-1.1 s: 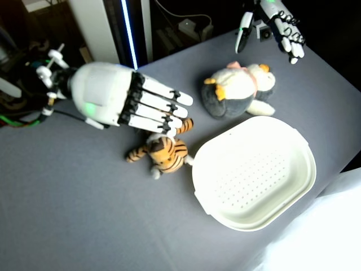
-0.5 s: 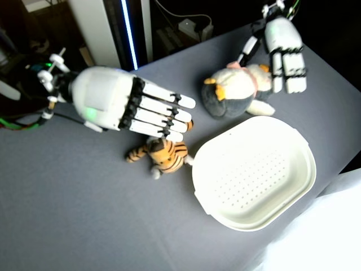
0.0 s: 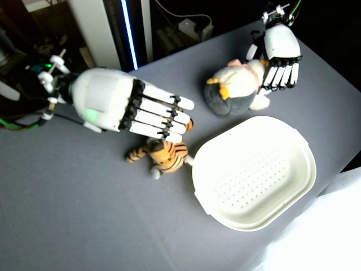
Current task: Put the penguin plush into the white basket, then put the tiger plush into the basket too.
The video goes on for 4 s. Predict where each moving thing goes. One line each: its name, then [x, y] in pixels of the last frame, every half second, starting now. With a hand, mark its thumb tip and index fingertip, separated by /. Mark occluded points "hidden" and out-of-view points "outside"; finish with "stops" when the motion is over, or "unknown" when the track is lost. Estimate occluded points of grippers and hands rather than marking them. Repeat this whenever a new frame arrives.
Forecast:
grey and white penguin plush: [239, 88] [271, 78] [281, 110] [289, 136] stops
orange striped tiger plush: [162, 141] [162, 141] [162, 141] [162, 141] [162, 141] [161, 136] [160, 132] [198, 142] [244, 183]
left robot hand: [151, 101]/[193, 106] [151, 102]/[194, 106] [150, 103]/[193, 108] [147, 101]/[190, 105] [139, 90]/[183, 86] [143, 101]/[174, 102] [146, 112]/[165, 119] [175, 114]/[197, 111] [217, 146]/[257, 148]
right robot hand: [247, 68]/[262, 92] [272, 54]/[298, 80] [277, 83]/[315, 109] [276, 100]/[325, 121] [250, 69]/[309, 67] [247, 60]/[310, 52] [244, 51]/[311, 36] [246, 52]/[312, 35] [246, 53]/[311, 38]

